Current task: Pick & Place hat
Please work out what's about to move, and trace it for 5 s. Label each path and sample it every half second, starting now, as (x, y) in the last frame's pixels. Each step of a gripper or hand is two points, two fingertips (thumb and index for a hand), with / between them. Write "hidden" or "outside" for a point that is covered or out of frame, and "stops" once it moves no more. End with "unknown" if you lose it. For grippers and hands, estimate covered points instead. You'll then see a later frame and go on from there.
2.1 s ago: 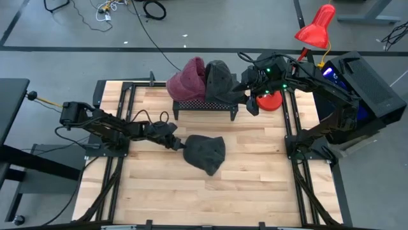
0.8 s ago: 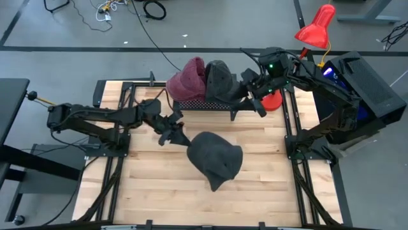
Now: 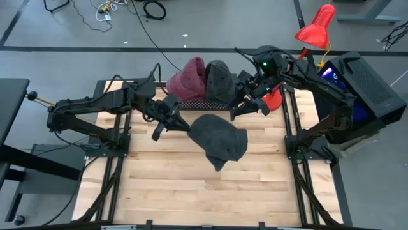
dark gray baseball cap: (218, 140) (217, 141) (215, 142) (216, 142) (215, 142) (217, 138) (216, 127) (214, 102) (212, 74) (210, 45) (210, 38)
robot's left gripper: (190, 130)/(189, 130) (188, 131)/(188, 131) (188, 131)/(188, 132) (188, 132)/(188, 132) (188, 132)/(188, 133) (192, 122)/(190, 129) (188, 103)/(186, 117) (180, 81)/(181, 97) (177, 69)/(181, 85) (186, 69)/(190, 81) (188, 60)/(193, 71)
robot's right gripper: (232, 115)/(227, 108) (225, 119)/(221, 114) (222, 127)/(218, 121) (222, 133)/(219, 128) (219, 133)/(218, 133) (219, 133)/(219, 133) (219, 122)/(219, 122) (214, 85)/(214, 84) (224, 40)/(224, 40) (226, 34)/(226, 34) (227, 33)/(226, 33)

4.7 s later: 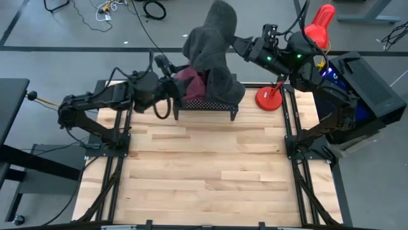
dark gray baseball cap: (210, 40) (210, 38) (208, 42) (209, 46) (210, 49) (208, 60) (205, 75) (208, 83) (210, 84) (211, 75) (215, 67)
robot's left gripper: (188, 64)/(193, 75) (187, 59)/(193, 70) (189, 62)/(194, 72) (191, 69)/(193, 72) (191, 69)/(193, 72) (190, 68)/(192, 71) (189, 67)/(191, 70) (190, 68)/(191, 70) (198, 65)/(199, 68) (199, 53)/(200, 56) (201, 41)/(202, 44)
robot's right gripper: (226, 35)/(226, 35) (227, 32)/(227, 32) (224, 37)/(223, 37) (223, 38)/(223, 38) (223, 38)/(223, 38) (225, 39)/(223, 40) (226, 59)/(227, 60) (235, 74)/(238, 74) (248, 71)/(250, 69) (248, 74)/(249, 70) (250, 70)/(250, 65)

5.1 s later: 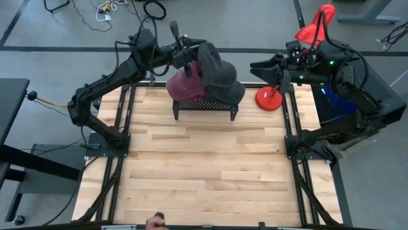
dark gray baseball cap: (216, 66) (222, 64) (227, 64) (229, 67) (227, 70) (227, 72) (225, 75) stops
human hand: (167, 229)/(163, 222) (183, 216)/(178, 208) (197, 205)/(191, 197) (201, 202)/(194, 195) (201, 203)/(195, 195) (202, 207)/(198, 196) (202, 212)/(198, 200) (192, 217)/(186, 207) (177, 225)/(171, 219) outside outside
robot's left gripper: (204, 41)/(205, 44) (217, 39)/(218, 42) (221, 39)/(222, 42) (225, 43)/(225, 46) (225, 46)/(225, 49) (227, 48)/(227, 52) (227, 49)/(228, 57) (220, 50)/(221, 60) (211, 53)/(211, 63) (198, 53)/(201, 62) (189, 69)/(189, 70)
robot's right gripper: (250, 70)/(250, 65) (249, 70)/(250, 65) (249, 71)/(250, 66) (248, 73)/(250, 68) (248, 73)/(250, 68) (248, 73)/(250, 68) (248, 73)/(250, 68) (248, 73)/(250, 67) (248, 72)/(250, 66) (242, 79)/(244, 71) (231, 81)/(232, 77)

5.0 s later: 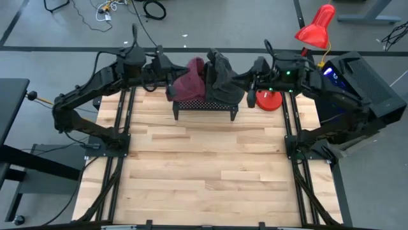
robot's left gripper: (189, 69)/(189, 70) (189, 82)/(189, 82) (197, 95)/(197, 95) (187, 107)/(187, 107) (172, 117)/(172, 117) (164, 121)/(164, 121) (163, 126)/(163, 126) (163, 127)/(163, 127) stops
robot's right gripper: (231, 81)/(232, 77) (233, 87)/(233, 87) (237, 102)/(237, 102) (244, 111)/(244, 111) (249, 118)/(249, 118) (249, 123)/(249, 123) (251, 124)/(251, 124) (257, 124)/(257, 124) (255, 125)/(255, 125) (253, 131)/(253, 131) (251, 136)/(251, 136)

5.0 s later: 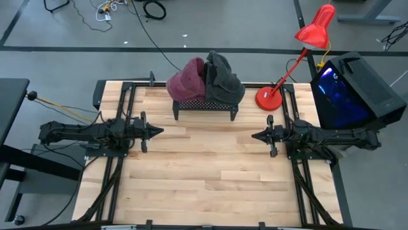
robot's left gripper: (164, 130)/(164, 130) (164, 132)/(164, 132) (162, 139)/(162, 139) (158, 138)/(158, 138) (159, 142)/(159, 142) stops

